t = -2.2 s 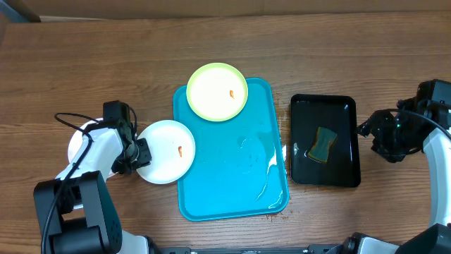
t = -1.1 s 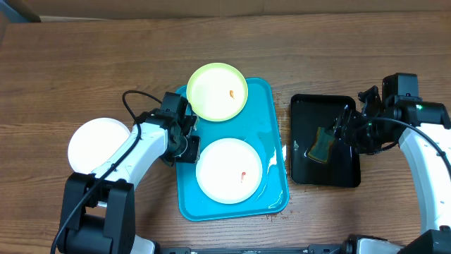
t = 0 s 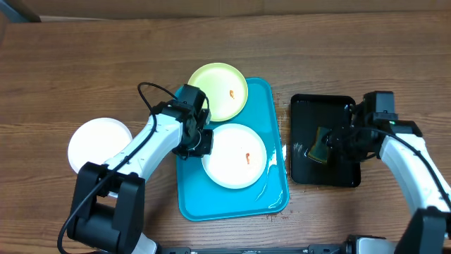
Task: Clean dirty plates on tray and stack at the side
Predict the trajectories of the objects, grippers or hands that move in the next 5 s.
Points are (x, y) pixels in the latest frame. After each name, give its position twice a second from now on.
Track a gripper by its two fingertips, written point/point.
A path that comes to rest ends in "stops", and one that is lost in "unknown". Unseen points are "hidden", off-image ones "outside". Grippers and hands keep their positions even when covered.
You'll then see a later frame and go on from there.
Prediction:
green and yellow sponge: (322, 145) (320, 154) (322, 157) (322, 160) (323, 161) (324, 162) (277, 161) (230, 161) (252, 162) (277, 153) (298, 146)
robot's right gripper: (323, 140)/(335, 147) (323, 152)/(323, 152) (325, 142)/(335, 147) (328, 140)/(335, 144) (318, 146)/(331, 152) (328, 155)/(329, 156) (272, 135)/(273, 135) (231, 157)/(231, 157) (265, 157)/(265, 157) (278, 152)/(278, 152) (324, 129)/(326, 130)

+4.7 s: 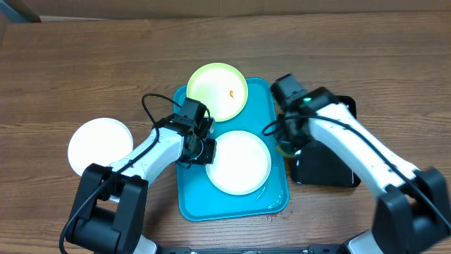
white plate: (238, 162) (236, 153) (266, 134) (316, 114) (318, 112) (310, 110) (193, 114) (105, 130) (98, 150) stops
yellow-green plate: (217, 92) (217, 92) (217, 92) (217, 92) (217, 92) (217, 92) (217, 92) (217, 92) (217, 92) (217, 92) (222, 123)
green and yellow sponge: (287, 146) (306, 145) (317, 145) (317, 145) hidden hidden hidden (318, 145) stops
robot's left gripper: (208, 158)/(208, 158) (201, 160)/(201, 160) (226, 116)/(226, 116) (288, 102)/(288, 102) (296, 99)/(296, 99) (302, 92)/(302, 92) (188, 98)/(188, 98) (65, 163)/(65, 163) (88, 135)/(100, 124) (184, 106)/(204, 104) (194, 114)/(194, 114)
robot's right gripper: (292, 140)/(293, 140) (319, 141)/(326, 144) (355, 118)/(367, 130) (352, 122)/(364, 133) (352, 122)/(364, 133) (352, 121)/(365, 134) (351, 123)/(364, 135) stops

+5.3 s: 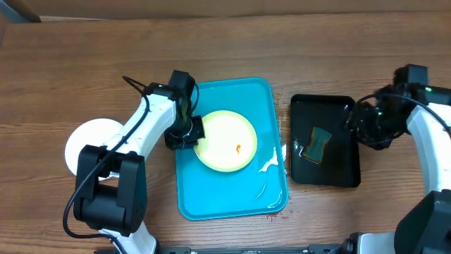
yellow-green plate: (225, 141) (227, 145) (232, 148) (233, 155) stops
green and yellow sponge: (318, 145) (315, 146) (313, 149) (314, 156) (317, 162) (321, 162) (320, 164) (321, 159) (320, 154) (318, 158) (280, 145)
robot's left gripper: (195, 144)/(195, 144) (191, 126)/(209, 129) (203, 143)/(204, 144) (202, 155)/(204, 155) (201, 155)/(207, 155) (200, 155)/(209, 154) (200, 155)/(210, 154) (200, 155)/(211, 154) (200, 155)/(211, 153) (198, 148)/(210, 148) (204, 150)/(204, 150)
robot's right gripper: (342, 127)/(358, 139) (321, 145)/(326, 148) (324, 153)/(324, 153) (314, 149)/(323, 154) (319, 146)/(333, 153) (323, 167)/(324, 168) (319, 144)/(338, 154) (331, 162)/(332, 162) (321, 142)/(339, 150) (323, 157)/(323, 158) (311, 137)/(311, 137)

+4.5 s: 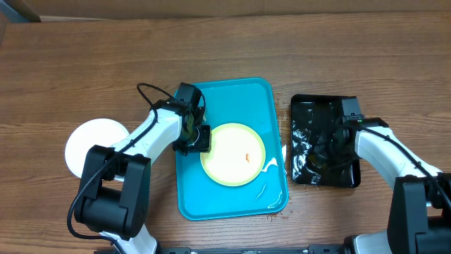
yellow-green plate: (233, 155) (233, 153) (233, 151) (234, 151) (234, 152) (235, 154) (240, 147) (253, 129) (268, 114) (291, 114) (314, 114)
green and yellow sponge: (318, 158) (280, 145) (250, 137) (253, 147) (263, 148) (291, 143) (313, 147) (316, 147) (318, 147) hidden hidden
robot's left gripper: (198, 148)/(210, 148) (204, 150)/(204, 150) (204, 150)/(204, 150) (204, 150)/(204, 150) (207, 152)/(207, 152) (204, 152)/(204, 152) (204, 152)/(204, 152) (188, 127)/(189, 127) (241, 106)/(241, 106) (290, 103)/(290, 103) (304, 99)/(304, 99)
robot's right gripper: (323, 157)/(323, 158) (311, 137)/(311, 137) (239, 145)/(239, 145) (244, 157)/(244, 157) (268, 157)/(268, 157) (302, 134)/(303, 134) (316, 144)/(326, 149) (322, 120)/(335, 126) (354, 127)/(369, 141) (373, 134)/(389, 154) (373, 134)/(389, 154)

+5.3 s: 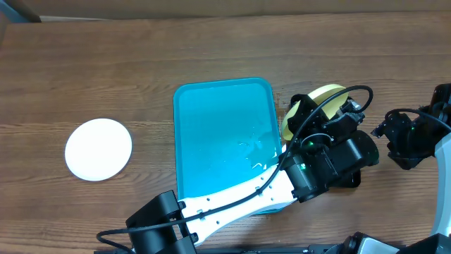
yellow-green plate: (314, 113) (314, 113) (278, 113) (155, 138) (90, 151) (99, 149) stops
robot's left gripper: (305, 97)/(305, 97) (303, 99)/(303, 99) (254, 109)/(255, 109) (56, 146)/(56, 146) (58, 181)/(69, 165) (91, 113)/(120, 102) (174, 117)/(211, 133) (182, 119)/(218, 138) stops
robot's right gripper: (373, 134)/(389, 154) (373, 134)/(389, 155) (373, 134)/(389, 155) (372, 134)/(388, 155) (372, 134)/(388, 155) (345, 122)/(365, 136) (296, 137)/(329, 139) (290, 142)/(323, 142) (312, 116)/(350, 100) (327, 147)/(365, 138) (321, 147)/(357, 139)

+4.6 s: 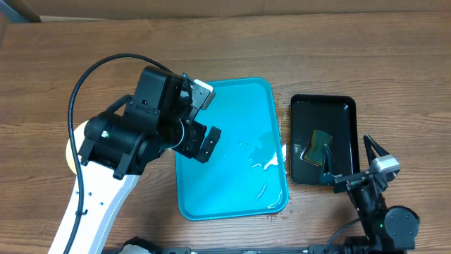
robot's left gripper: (181, 119)/(217, 138) (181, 119)/(217, 138) (172, 118)/(209, 138) (112, 125)/(157, 128) (120, 144)/(159, 143) (128, 149)/(164, 148) stops

